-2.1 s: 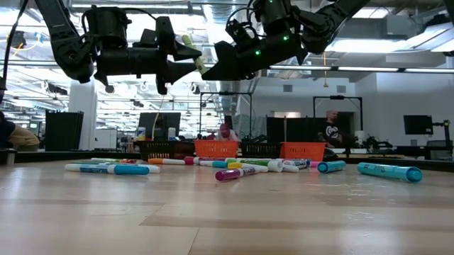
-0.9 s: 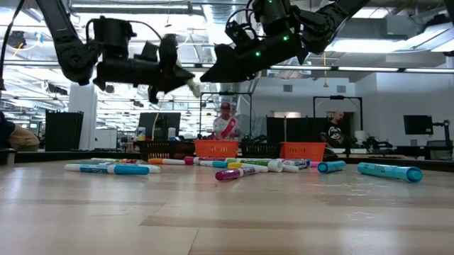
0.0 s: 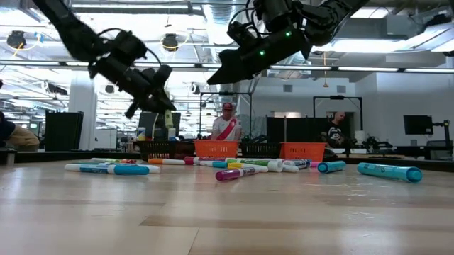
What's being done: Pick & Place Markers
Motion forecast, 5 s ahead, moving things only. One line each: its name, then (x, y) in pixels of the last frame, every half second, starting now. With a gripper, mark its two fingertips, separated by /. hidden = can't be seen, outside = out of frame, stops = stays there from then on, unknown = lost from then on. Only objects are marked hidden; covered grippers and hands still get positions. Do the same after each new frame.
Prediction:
pale yellow highlighter: (167, 111) (165, 119) (165, 124) (165, 130) hidden hidden hidden hidden hidden hidden hidden
teal marker: (389, 171) (389, 171) (389, 171) (389, 171) (389, 171) (389, 171) (389, 171) (389, 171) (389, 171) (391, 172) (399, 172)
robot's left gripper: (171, 114)/(174, 111) (167, 125)/(170, 123) (167, 127)/(170, 125) (164, 128)/(171, 125) (165, 122)/(174, 117) (167, 74)/(172, 64) (169, 61)/(168, 48) (174, 60)/(172, 45) (175, 55)/(173, 38) (173, 44)/(170, 25) (172, 38)/(169, 18)
robot's right gripper: (208, 83)/(216, 81) (209, 81)/(217, 79) (209, 81)/(217, 79) (209, 82)/(217, 79) (215, 83)/(224, 79) (257, 74)/(262, 75) (280, 95)/(280, 96) (327, 131)/(333, 134) (347, 138)/(358, 142) (357, 146)/(372, 151) (366, 182)/(381, 181)

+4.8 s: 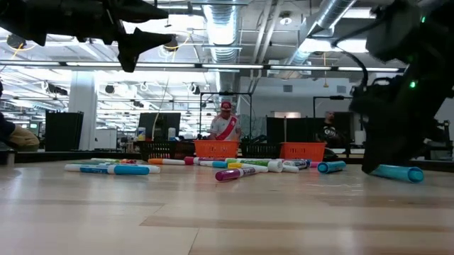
teal marker: (394, 172) (406, 173) (401, 147) (304, 61) (262, 48) (220, 35) (186, 23) (189, 30) (199, 78) (210, 127) (218, 165)
robot's left gripper: (172, 39)/(169, 19) (172, 38)/(169, 17) (172, 37)/(169, 18) (174, 32)/(172, 13) (185, 35)/(182, 18) (192, 33)/(186, 15) (192, 32)/(185, 14) (192, 30)/(188, 19) (191, 28)/(190, 24) (190, 26)/(190, 26) (190, 69)/(189, 68)
robot's right gripper: (367, 173)/(382, 174) (370, 177)/(379, 177) (350, 149)/(352, 150) (266, 41)/(266, 46) outside/(218, 4) outside outside outside outside outside/(171, 3) (225, 7)/(222, 19)

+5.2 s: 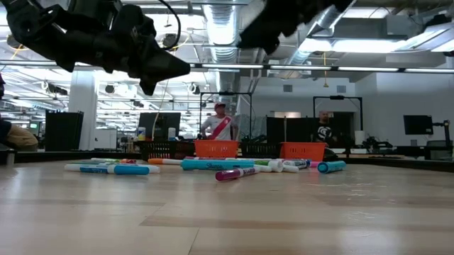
teal marker: (218, 165) (218, 165) (221, 165) (221, 165) (206, 121) (192, 80) (189, 50) (193, 37) (197, 24) stops
robot's left gripper: (190, 72)/(189, 69) (188, 76)/(187, 71) (188, 76)/(187, 71) (188, 76)/(187, 71) (188, 75)/(187, 71) (188, 66)/(187, 62) (187, 66)/(186, 63) (188, 56)/(186, 52) (190, 24)/(187, 13) (190, 20)/(187, 7) (189, 16)/(188, 11)
robot's right gripper: (241, 39)/(238, 48) (220, 119)/(218, 122) (230, 162)/(228, 162) (231, 173)/(228, 172) (228, 156)/(227, 156) (196, 82)/(196, 84) (200, 50)/(198, 55) (205, 13)/(203, 18) (203, 25)/(202, 28) stops

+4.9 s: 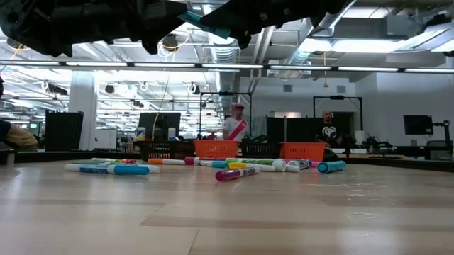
teal marker: (198, 21) (198, 21) (191, 35) (183, 49) (176, 62) (173, 87) (170, 111) (172, 130) hidden hidden hidden
robot's left gripper: (189, 16)/(188, 10) (189, 17)/(188, 12) (189, 19)/(189, 15) (190, 32)/(190, 29) (173, 63)/(177, 62) (161, 88)/(165, 87) (157, 116)/(161, 115) (168, 128)/(173, 126) (173, 130)/(181, 127) (194, 115)/(200, 111) (202, 60)/(204, 51)
robot's right gripper: (202, 23)/(202, 26) (202, 21)/(202, 26) (203, 22)/(202, 29) (208, 27)/(206, 37) (227, 2)/(223, 16) (230, 10)/(226, 23) (231, 13)/(226, 26) (233, 17)/(228, 30) (241, 39)/(237, 49) (278, 87)/(276, 93) (328, 139)/(320, 139)

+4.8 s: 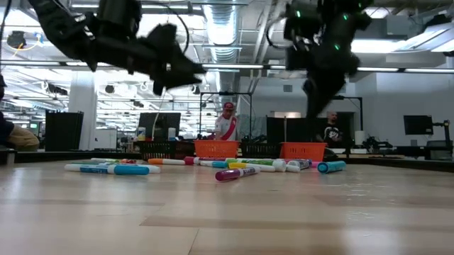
teal marker: (331, 166) (331, 166) (331, 166) (334, 167) (337, 167) (304, 119) (273, 75) hidden (200, 4) (191, 4) (191, 4)
robot's left gripper: (202, 80)/(206, 73) (202, 55)/(203, 46) (202, 56)/(203, 46) (202, 56)/(203, 47) (202, 56)/(203, 47) (202, 56)/(203, 47) (203, 52)/(203, 43) (204, 32)/(201, 21) (202, 21)/(196, 10) (202, 20)/(197, 11) (201, 17)/(198, 13)
robot's right gripper: (314, 119)/(309, 122) (330, 149)/(320, 148) (334, 159)/(323, 156) (338, 169)/(327, 166) (345, 181)/(335, 179) (315, 137)/(310, 138) (240, 2)/(237, 6) outside outside outside outside

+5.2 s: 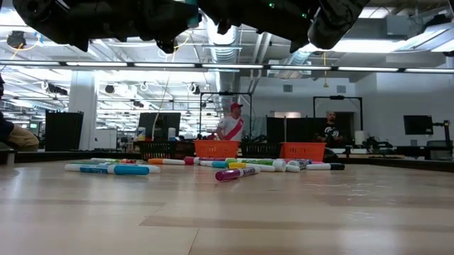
teal marker: (192, 4) (198, 7) (205, 10) (206, 20) (205, 35) (180, 82) (171, 104) hidden hidden hidden hidden
robot's left gripper: (201, 18)/(199, 14) (203, 23)/(201, 18) (203, 27)/(202, 23) (203, 33)/(203, 29) (201, 43)/(202, 40) (173, 91)/(177, 90) (163, 111)/(167, 110) (158, 129)/(163, 128) (159, 132)/(167, 131) (184, 95)/(189, 91) (189, 62)/(187, 54)
robot's right gripper: outside outside outside outside/(220, 8) (230, 21)/(226, 33) (231, 22)/(226, 34) (229, 21)/(221, 34) (224, 28)/(216, 40) (224, 28)/(216, 40) (233, 10)/(219, 28) (261, 89)/(252, 96)

